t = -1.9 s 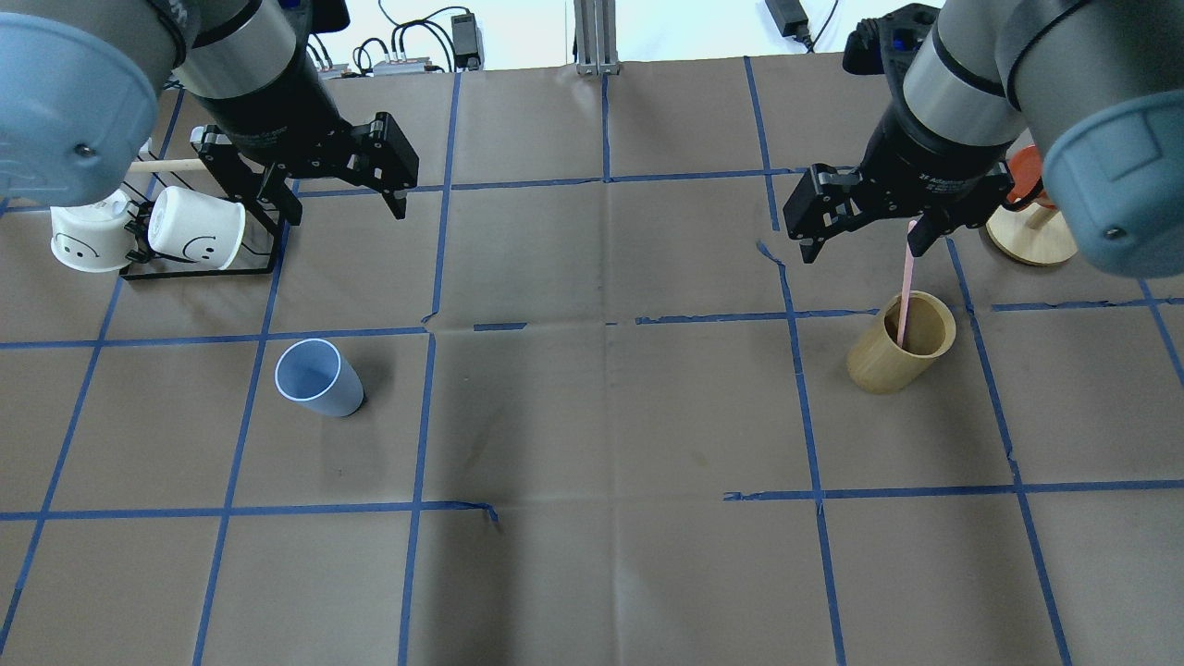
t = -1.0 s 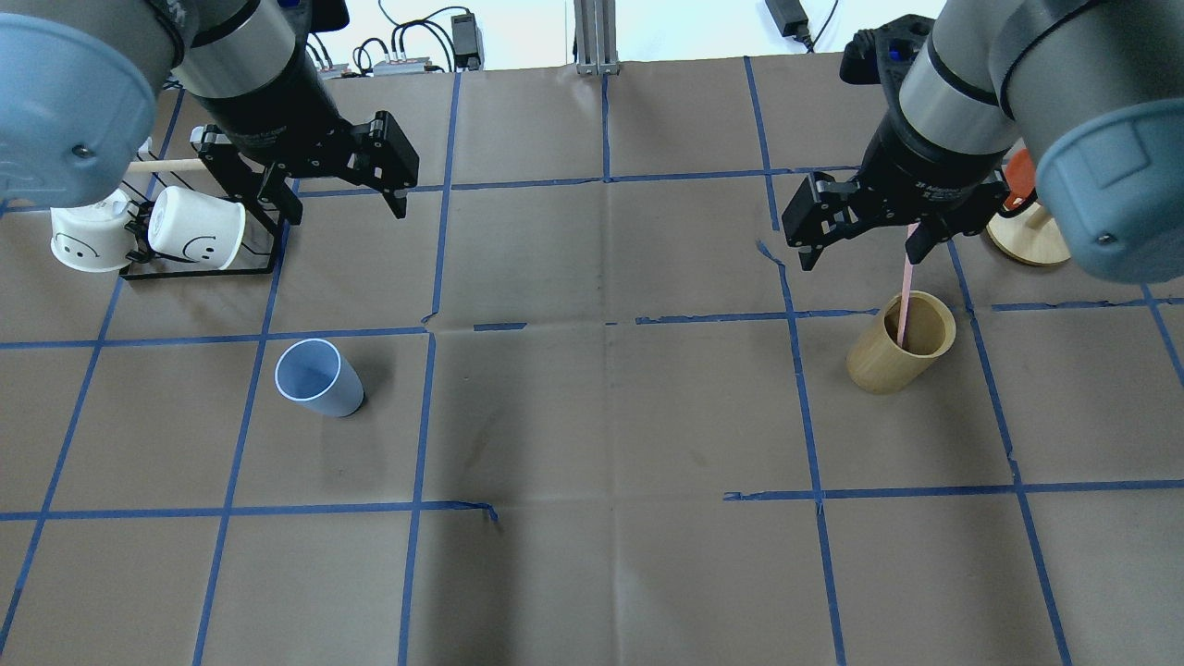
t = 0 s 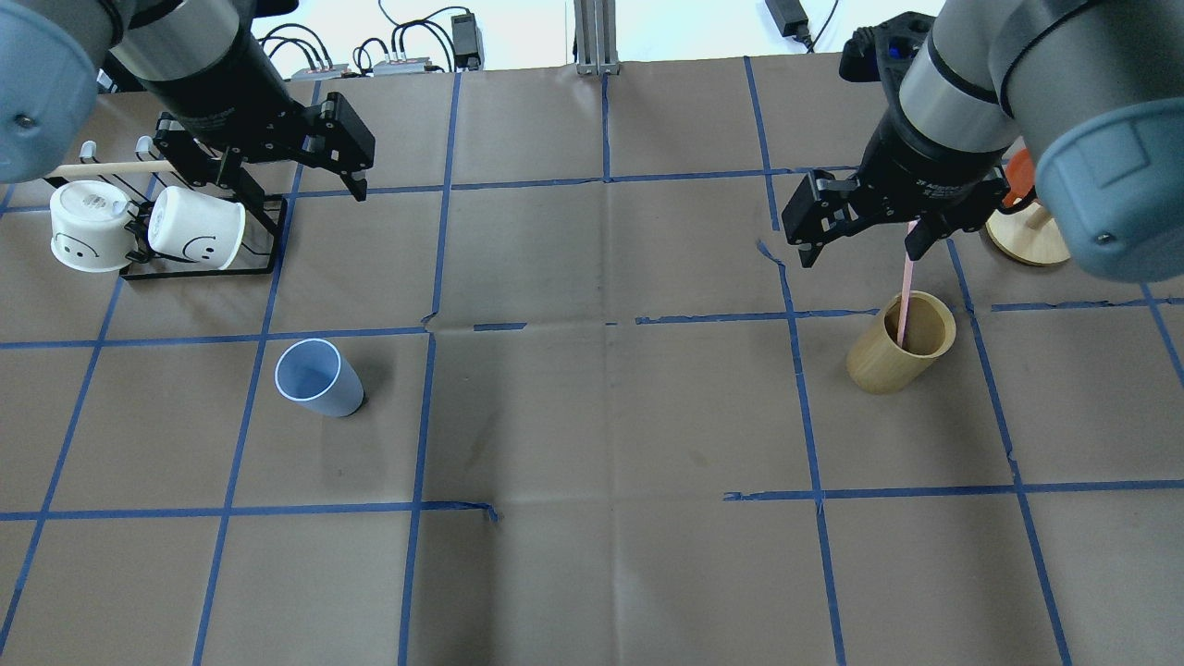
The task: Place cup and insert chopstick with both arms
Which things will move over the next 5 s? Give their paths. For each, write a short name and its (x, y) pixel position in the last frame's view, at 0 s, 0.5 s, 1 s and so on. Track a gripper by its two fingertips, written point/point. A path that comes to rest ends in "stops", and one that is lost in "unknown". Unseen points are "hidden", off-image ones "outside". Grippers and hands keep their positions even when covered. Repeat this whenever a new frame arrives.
light blue cup: (320, 377) (320, 377) (320, 377) (320, 377) (320, 377) (320, 377) (318, 378) (326, 367) (421, 319) (537, 287) (605, 300)
robot's left gripper: (268, 199)/(361, 190) (215, 208)/(308, 199) (197, 288)/(283, 277) (197, 334)/(277, 321) (232, 362)/(305, 351) (248, 377)/(317, 366) (271, 380)/(306, 376) (291, 369)/(295, 368) (378, 316)/(381, 315) (514, 282)/(517, 281) (574, 298)/(579, 298)
robot's right gripper: (808, 258)/(906, 252) (812, 233)/(911, 226) (827, 234)/(922, 229) (857, 231)/(938, 216) (866, 232)/(943, 211) (874, 248)/(950, 228) (880, 250)/(934, 236) (891, 248)/(919, 241) (896, 248)/(914, 243) (903, 243)/(911, 242) (908, 232)/(916, 231)

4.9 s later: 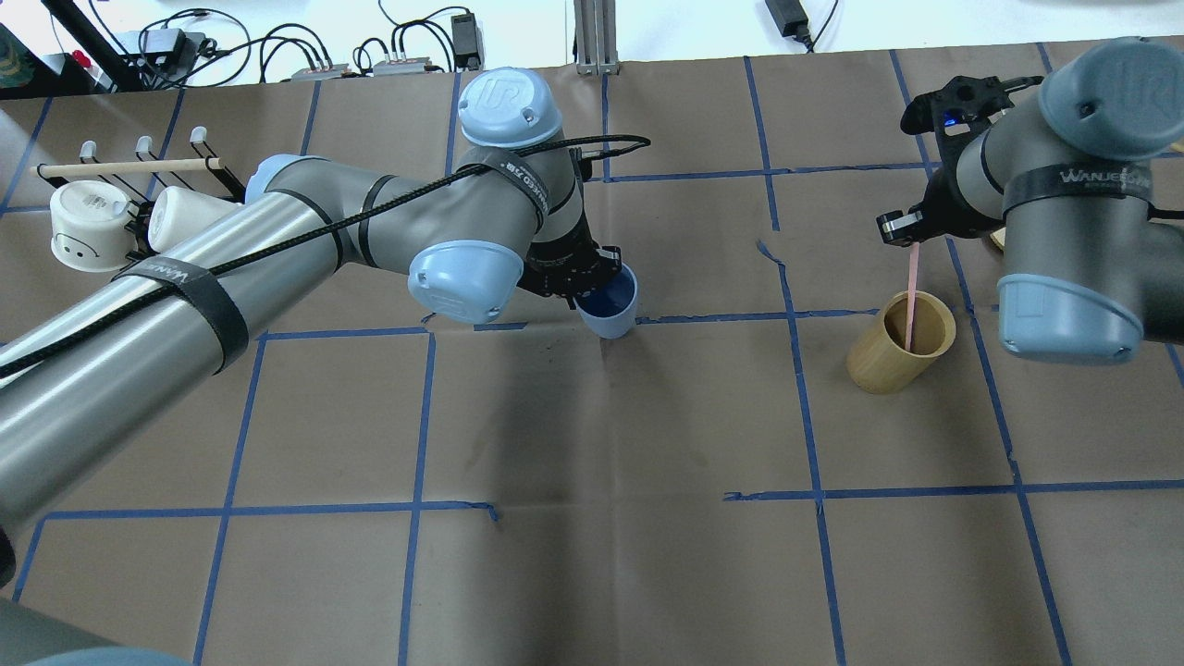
pink chopstick: (912, 296) (918, 288) (914, 256) (900, 221) (858, 196) (760, 203) (660, 207) (628, 216) (614, 233) (613, 256) (632, 269)
robot's left gripper: (573, 297)/(577, 296) (565, 293)/(591, 290) (483, 225)/(558, 212) (387, 177)/(475, 163) (314, 184)/(406, 169) (291, 203)/(387, 192) (289, 202)/(384, 190) (288, 204)/(384, 194) stops
robot's right gripper: (907, 236)/(915, 234) (917, 221)/(925, 219) (932, 184)/(941, 182) (915, 138)/(924, 137) (875, 107)/(885, 106) (781, 118)/(790, 118) (665, 135)/(674, 134) (634, 146)/(642, 146) (616, 163)/(624, 163) (608, 174)/(628, 174) (598, 175)/(676, 174)

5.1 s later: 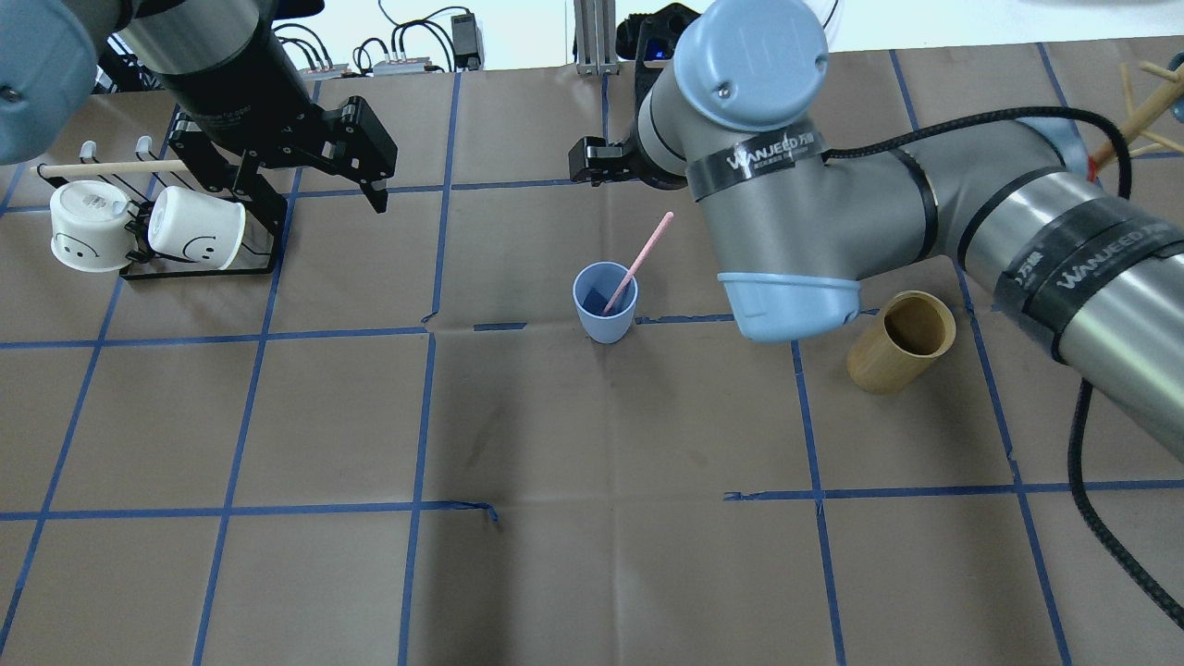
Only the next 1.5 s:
robot's right gripper: (601, 175)/(682, 173) (680, 173)/(770, 166) (800, 192)/(895, 186) (830, 224)/(929, 220)

